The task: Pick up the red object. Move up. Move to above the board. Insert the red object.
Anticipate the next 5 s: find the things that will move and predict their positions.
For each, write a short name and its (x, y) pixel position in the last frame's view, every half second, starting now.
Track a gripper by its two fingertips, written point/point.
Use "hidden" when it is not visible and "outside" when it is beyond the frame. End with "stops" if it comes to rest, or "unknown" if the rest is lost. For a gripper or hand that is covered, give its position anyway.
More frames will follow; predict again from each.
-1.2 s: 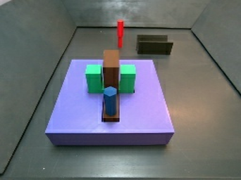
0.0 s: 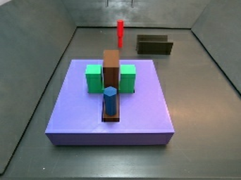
gripper: (131, 5)/(107, 5) (132, 14)/(109, 14) (131, 26)/(109, 26) (131, 29)/(109, 29) (131, 29)/(109, 29) (130, 30)/(108, 30) (124, 30)/(114, 30) (124, 30)/(114, 30) (125, 29)/(115, 29) (127, 20)/(116, 20) outside

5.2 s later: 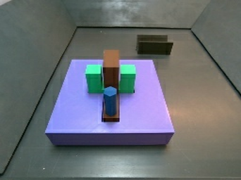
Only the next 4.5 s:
red peg: hidden hidden hidden (115, 1) (114, 8) (113, 23) (114, 44) (112, 43) (111, 46) (111, 47)
gripper: outside outside outside outside outside (120, 18)/(103, 19) (122, 39)/(107, 41) (119, 38)/(104, 40) (118, 39)/(102, 42) (117, 47)/(102, 49)

